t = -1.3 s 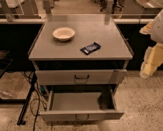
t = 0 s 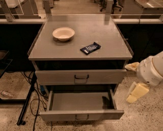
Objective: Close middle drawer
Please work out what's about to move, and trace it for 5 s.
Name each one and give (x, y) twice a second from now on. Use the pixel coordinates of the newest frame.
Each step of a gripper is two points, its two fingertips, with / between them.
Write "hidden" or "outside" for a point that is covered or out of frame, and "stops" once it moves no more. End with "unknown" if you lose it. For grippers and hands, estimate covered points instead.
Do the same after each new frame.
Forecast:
robot gripper: (125, 67)/(127, 102) (121, 79)/(122, 99) (119, 87)/(120, 95) (118, 93)/(119, 96) (116, 105)/(116, 108) (111, 111)/(111, 113) (110, 113)/(110, 115) (105, 117)/(105, 120) (100, 119)/(100, 122) (97, 120)/(98, 122) (97, 121)/(98, 123)

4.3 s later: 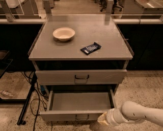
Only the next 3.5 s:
grey drawer with metal handle: (81, 105) (81, 105) (81, 105) (81, 103) (81, 96) (81, 92) (81, 89) (81, 88)
robot gripper: (98, 119)/(98, 122) (97, 120)/(98, 122) (97, 121)/(97, 123) (97, 116)/(96, 125) (100, 104)/(94, 130) (93, 100)/(90, 118) (89, 98)/(88, 113) (88, 96)/(88, 114)

